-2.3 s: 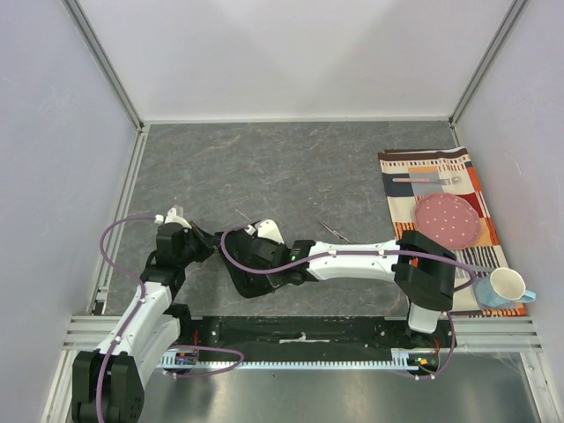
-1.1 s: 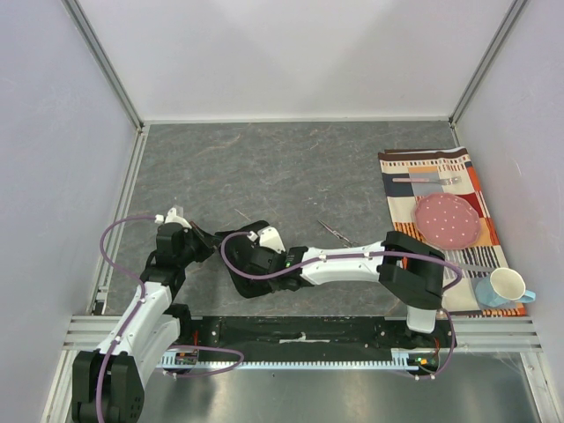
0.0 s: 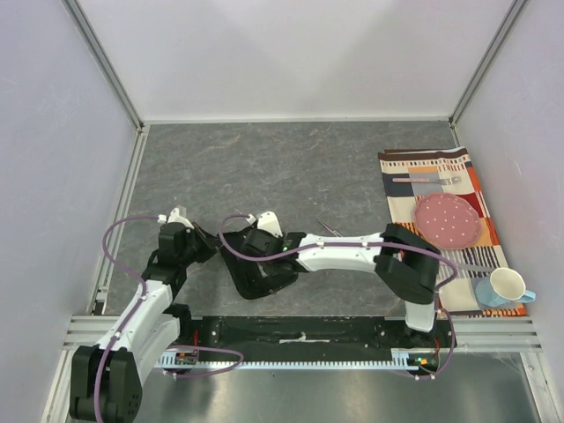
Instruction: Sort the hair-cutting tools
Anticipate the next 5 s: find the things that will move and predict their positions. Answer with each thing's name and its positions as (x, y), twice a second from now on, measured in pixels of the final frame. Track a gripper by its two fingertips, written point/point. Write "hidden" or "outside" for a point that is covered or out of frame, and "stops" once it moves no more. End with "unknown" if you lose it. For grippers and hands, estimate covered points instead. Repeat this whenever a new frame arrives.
black hair clip: hidden (248, 270) (247, 271) (247, 271) (247, 271) (246, 268) (245, 254) (244, 243) stops
robot's left gripper: (224, 241)/(224, 241) (232, 241)/(232, 241) (213, 229)/(224, 221) (219, 223)/(220, 222) (216, 255)/(216, 255) (222, 260)/(222, 260) (238, 230)/(238, 230) (264, 205)/(264, 205) (252, 176)/(252, 176) (220, 234)/(220, 234) (206, 261)/(206, 261)
robot's right gripper: (266, 265)/(283, 259) (286, 258)/(306, 251) (297, 279)/(316, 270) (315, 269)/(315, 269) (309, 254)/(309, 254) (296, 263)/(296, 263) (286, 283)/(286, 283) (271, 286)/(271, 286) (279, 280)/(279, 280) (309, 236)/(309, 236) (304, 227)/(304, 227)

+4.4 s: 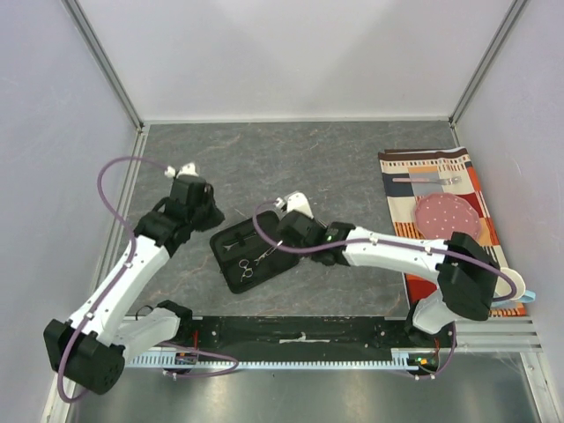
black zip case: (255, 252) (255, 252) (256, 251) (260, 244) (265, 237) (268, 221) (271, 210) stops
silver scissors: (260, 260) (260, 260) (260, 259) (261, 251) (262, 244) (263, 228) (264, 216) stops
black hair clip: (241, 241) (241, 241) (241, 241) hidden hidden hidden hidden (281, 195) stops
robot's left gripper: (223, 216)/(223, 216) (206, 258)/(206, 258) (209, 269)/(209, 269) (226, 241)/(226, 241) (243, 215)/(243, 215) (261, 193)/(261, 193) (257, 181)/(257, 181) (246, 192)/(246, 192) (252, 221)/(256, 219) (253, 218)/(257, 216) (250, 217)/(254, 215)
robot's right gripper: (303, 242)/(303, 242) (303, 228)/(303, 228) (305, 227)/(305, 227) (302, 238)/(302, 238) (306, 251)/(306, 251) (304, 229)/(304, 229) (311, 224)/(317, 223) (334, 208)/(348, 204) (337, 237)/(351, 231) (333, 240)/(346, 235) (335, 237)/(335, 237)

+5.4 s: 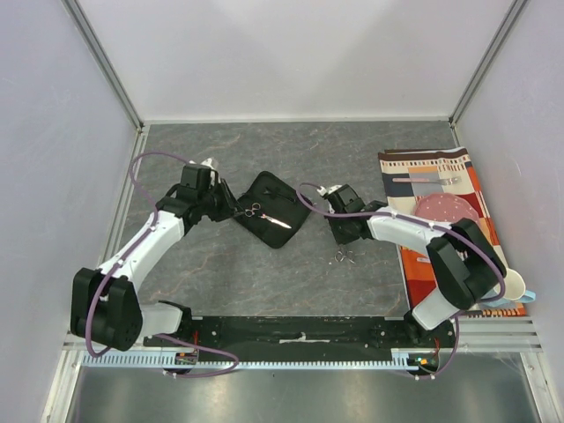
silver thinning scissors: (338, 241) (322, 240) (306, 232) (294, 235) (288, 240) (271, 235) stops
robot's left gripper: (240, 212)/(244, 210) (234, 203)/(234, 203) (230, 200)/(230, 200) (233, 204)/(233, 204) stops
robot's right gripper: (339, 241)/(339, 241) (319, 239)/(319, 239) (301, 232)/(301, 232) (293, 238)/(293, 238) (289, 244)/(289, 244) (275, 236)/(275, 236) (265, 231)/(265, 231) (263, 233)/(268, 228) (272, 228)/(281, 219) (275, 241)/(283, 233) (275, 243)/(283, 237)

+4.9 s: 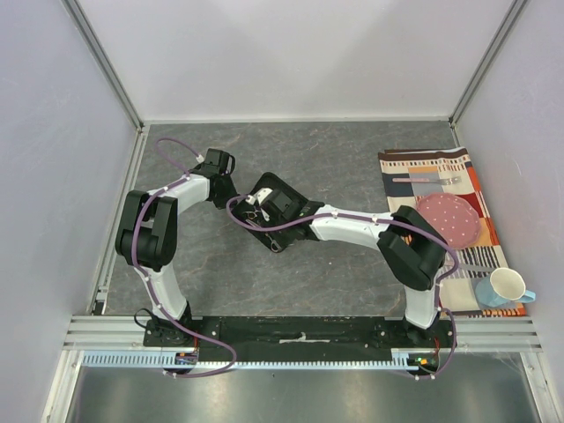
robot's left gripper: (237, 205)/(237, 205) (237, 205)/(237, 205) (237, 206)/(237, 206) (237, 206)/(237, 206) (238, 206)/(238, 206) (231, 211)/(234, 210) (231, 231)/(234, 229) (236, 228)/(238, 227) stops
robot's right gripper: (275, 242)/(282, 236) (277, 245)/(283, 240) (275, 238)/(275, 237) (270, 233)/(271, 232) (274, 228)/(285, 218) (319, 186)/(335, 182) (307, 188)/(321, 185) (289, 195)/(308, 187) (288, 201)/(304, 192) (293, 203)/(298, 200) (291, 206)/(297, 203)

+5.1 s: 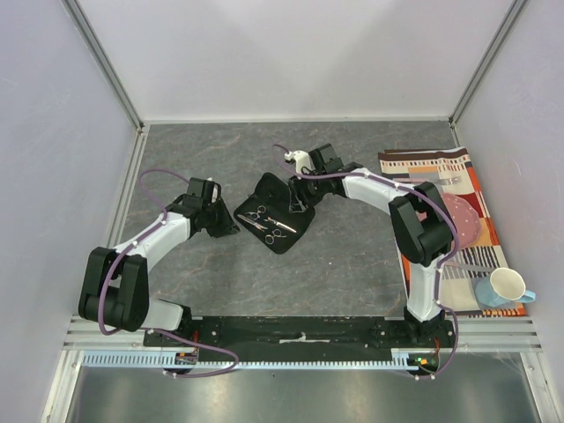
black zip case: (274, 213) (274, 213) (276, 213) (276, 213) (276, 213) (276, 213) (277, 213) (280, 216) (282, 224) stops
silver scissors: (271, 219) (271, 219) (271, 219) (271, 219) (271, 219) (271, 219) hidden (279, 224) (284, 234) (285, 236) (288, 235)
silver thinning scissors: (262, 230) (262, 230) (262, 230) (262, 230) hidden hidden hidden (274, 237) (287, 245) stops
black hair clip: hidden hidden (287, 198) hidden hidden (287, 198) (287, 198) (284, 198) (280, 207) (279, 210) (279, 213)
robot's left gripper: (237, 231)/(239, 230) (237, 231)/(239, 230) (237, 231)/(239, 230) (237, 223)/(240, 222) (258, 171)/(258, 171) (297, 158)/(297, 158) (293, 177)/(293, 177) (278, 184)/(278, 184) (265, 200)/(265, 200) (248, 190)/(248, 190) (253, 218)/(253, 218)
robot's right gripper: (289, 210)/(298, 205) (285, 212)/(295, 206) (284, 206)/(294, 199) (287, 207)/(297, 200) (269, 250)/(269, 250) (261, 264)/(261, 264) (270, 251)/(270, 251) (297, 248)/(297, 248) (311, 254)/(311, 254) (310, 248)/(310, 248) (306, 221)/(306, 221)

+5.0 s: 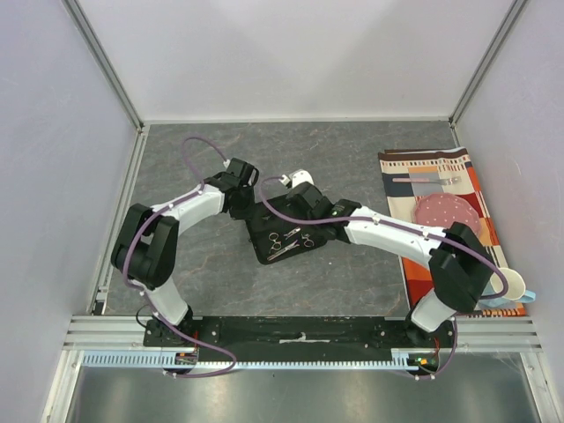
robot's left gripper: (253, 218)/(253, 218) (255, 221)/(255, 221) (255, 220)/(255, 220) (255, 220)/(255, 220) (257, 219)/(257, 219) (257, 218)/(257, 218) (257, 218)/(257, 218) (258, 218)/(258, 218) (257, 219)/(257, 219) (258, 194)/(258, 194) (257, 206)/(257, 206)
robot's right gripper: (306, 221)/(306, 221) (292, 209)/(292, 209) (279, 199)/(279, 199) (284, 201)/(284, 201) (286, 207)/(286, 207) (288, 182)/(288, 182) (295, 201)/(295, 201) (295, 206)/(295, 206) (297, 183)/(297, 183) (308, 241)/(308, 241) (320, 257)/(320, 257)

